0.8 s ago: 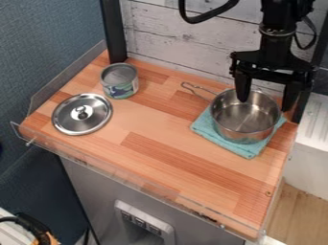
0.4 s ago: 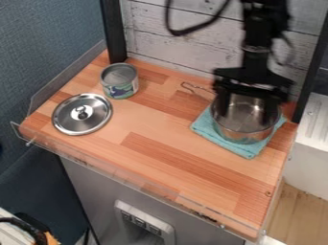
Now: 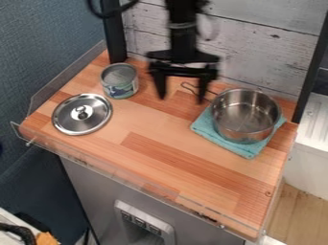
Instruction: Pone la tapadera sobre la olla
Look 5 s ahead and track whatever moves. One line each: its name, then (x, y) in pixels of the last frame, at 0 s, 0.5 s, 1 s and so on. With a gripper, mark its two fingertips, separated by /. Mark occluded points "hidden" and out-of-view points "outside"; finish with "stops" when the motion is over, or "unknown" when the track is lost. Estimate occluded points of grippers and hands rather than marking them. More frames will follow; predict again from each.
silver pot lid: (82, 114) (82, 114) (82, 114) (82, 111) (83, 106) (84, 101) (151, 86) (212, 90) (233, 103) (242, 109) (246, 111)
black robot gripper: (162, 99)/(200, 104) (119, 103)/(153, 108) (75, 106)/(106, 113) (62, 106)/(87, 112) (68, 104)/(87, 109) (75, 102)/(87, 106) (143, 86)/(156, 88) (203, 91)/(216, 93) (223, 103)/(237, 105) (233, 109)/(247, 111) (236, 110)/(258, 117)

